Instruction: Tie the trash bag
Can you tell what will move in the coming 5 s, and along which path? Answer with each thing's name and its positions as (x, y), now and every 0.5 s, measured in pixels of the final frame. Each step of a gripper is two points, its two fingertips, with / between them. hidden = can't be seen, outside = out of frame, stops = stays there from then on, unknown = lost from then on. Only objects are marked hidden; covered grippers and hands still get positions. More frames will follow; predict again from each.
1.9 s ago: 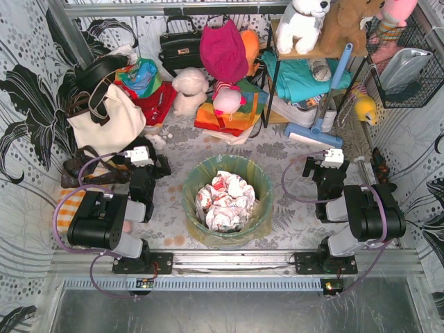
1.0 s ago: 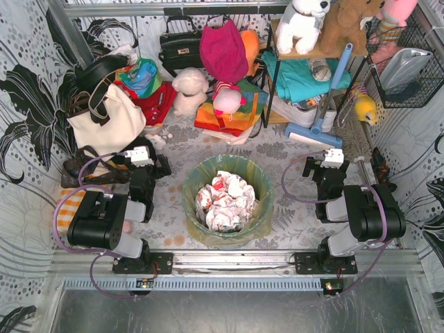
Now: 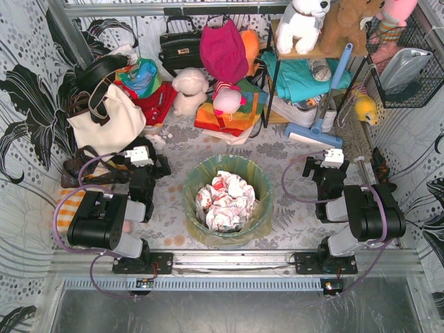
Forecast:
yellow translucent trash bag: (228, 200) (228, 200) (228, 200) (228, 200) (228, 200) (228, 200) (228, 200) (228, 200) (228, 200) (228, 188) (228, 179)
teal trash bin: (228, 197) (228, 197) (228, 197) (228, 197) (228, 197) (228, 197) (228, 197) (228, 197) (228, 197) (228, 187) (228, 180)
crumpled white and red paper: (225, 202) (225, 202) (225, 202) (225, 202) (225, 202) (225, 202) (225, 202) (225, 202) (226, 201) (226, 191) (226, 181)
robot's left gripper: (142, 158)/(163, 155) (141, 158)/(163, 155) (136, 147)/(158, 139) (135, 150)/(158, 140) (143, 163)/(166, 157) (157, 180)/(177, 176) (174, 192)/(188, 192) (182, 197)/(190, 198) (184, 197)/(188, 197) (185, 186)/(188, 186) (188, 167)/(190, 167)
robot's right gripper: (311, 160)/(334, 162) (312, 155)/(335, 158) (310, 141)/(334, 144) (298, 144)/(319, 149) (291, 154)/(309, 159) (277, 160)/(294, 163) (262, 170)/(276, 170) (259, 185)/(267, 184) (262, 187)/(265, 187) (264, 179)/(265, 179) (265, 169)/(266, 168)

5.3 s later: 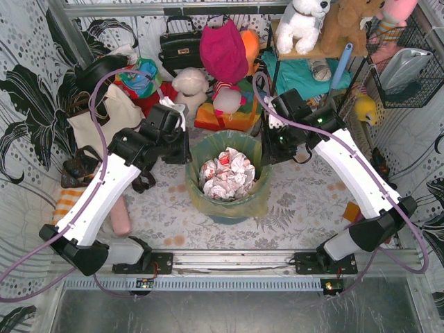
robot's left gripper: (187, 159)/(191, 159) (166, 147)/(184, 147) (157, 183)/(174, 178) (174, 198)/(188, 192) (183, 203)/(196, 198) (186, 201)/(198, 196) (186, 200)/(191, 198) stops
robot's right gripper: (263, 163)/(269, 162) (272, 148)/(291, 146) (281, 159)/(300, 160) (278, 161)/(296, 164) (276, 160)/(293, 164) (276, 164)/(292, 168) (275, 166)/(292, 170) (275, 188)/(290, 193) (264, 203)/(272, 208) (258, 207)/(264, 210) (262, 208)/(262, 208)

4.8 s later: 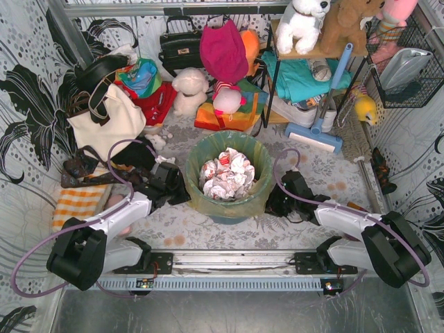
robot's left gripper: (190, 197)/(190, 197) (189, 198)/(189, 198) (189, 198)/(189, 198) (190, 197)/(190, 197) (185, 198)/(185, 198) (181, 198)/(181, 198) (184, 201)/(184, 201) (189, 205)/(189, 205) (187, 203)/(187, 203) (178, 199)/(178, 199) (179, 202)/(179, 202)
robot's right gripper: (260, 208)/(262, 209) (260, 203)/(264, 206) (259, 201)/(262, 210) (256, 200)/(256, 201) (264, 201)/(264, 201) (283, 210)/(283, 210) (262, 202)/(271, 208) (255, 202)/(260, 206) (261, 204)/(261, 204) (277, 200)/(277, 200) (272, 198)/(278, 200)

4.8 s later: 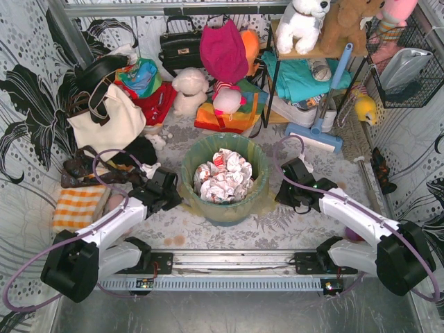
yellow translucent trash bag: (225, 178) (225, 178) (222, 178) (221, 177) (221, 175) (221, 172) (223, 171) (224, 175) (224, 173) (225, 159) (229, 162)
teal trash bin: (225, 178) (225, 178) (222, 178) (222, 178) (222, 178) (223, 178) (223, 179) (224, 183) (224, 184) (227, 173) (229, 170)
crumpled white and red paper: (223, 178) (223, 178) (221, 177) (220, 177) (220, 177) (220, 178) (220, 179) (220, 183) (221, 182) (224, 170) (227, 169)
robot's left gripper: (179, 201)/(179, 201) (179, 202)/(179, 202) (179, 202)/(179, 202) (179, 205)/(179, 205) (176, 194)/(176, 194) (170, 174)/(170, 174) (185, 165)/(185, 165) (199, 168)/(199, 168) (202, 178)/(202, 178) (213, 149)/(213, 149) (214, 151)/(214, 151)
robot's right gripper: (277, 199)/(280, 200) (262, 199)/(271, 202) (252, 206)/(259, 210) (255, 212)/(255, 212) (270, 187)/(270, 187) (273, 166)/(273, 166) (263, 154)/(263, 154) (246, 163)/(246, 163) (248, 174)/(248, 174) (240, 147)/(240, 147) (249, 154)/(249, 154)

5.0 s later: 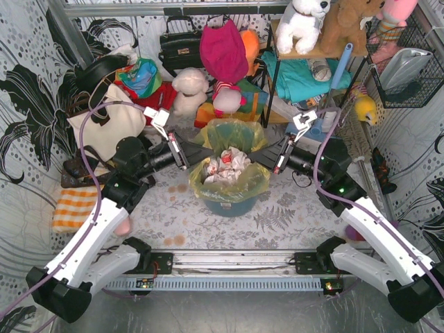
robot's left gripper: (214, 150)/(214, 150) (200, 152)/(200, 152) (192, 151)/(192, 151) (184, 152)/(184, 152) (177, 169)/(189, 167) (185, 186)/(192, 184) (190, 185)/(192, 184) (192, 185)/(192, 185) (194, 194)/(194, 194) (198, 181)/(198, 181) (203, 157)/(203, 157)
robot's right gripper: (249, 154)/(249, 154) (260, 156)/(267, 156) (263, 149)/(274, 154) (265, 146)/(274, 150) (270, 158)/(282, 163) (272, 173)/(282, 177) (273, 179)/(280, 183) (274, 183)/(278, 185) (275, 186)/(275, 186) (274, 166)/(274, 166) (266, 150)/(266, 150)

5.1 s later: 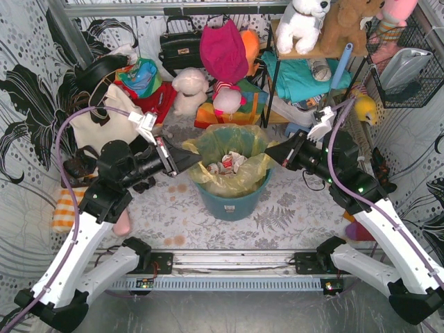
robot's left gripper: (201, 156)/(201, 156) (179, 152)/(193, 149) (180, 162)/(195, 158) (185, 161)/(197, 157) (191, 151)/(192, 150) (201, 126)/(202, 126) (198, 125)/(198, 125) (186, 131)/(186, 131) (182, 128)/(182, 128) (144, 119)/(144, 119) (160, 121)/(161, 121)
robot's right gripper: (266, 149)/(266, 149) (267, 144)/(280, 148) (267, 143)/(279, 147) (270, 141)/(278, 144) (274, 136)/(274, 136) (261, 117)/(261, 117) (259, 113)/(259, 113) (271, 122)/(271, 122) (282, 115)/(282, 115) (307, 112)/(307, 112) (300, 118)/(300, 118)

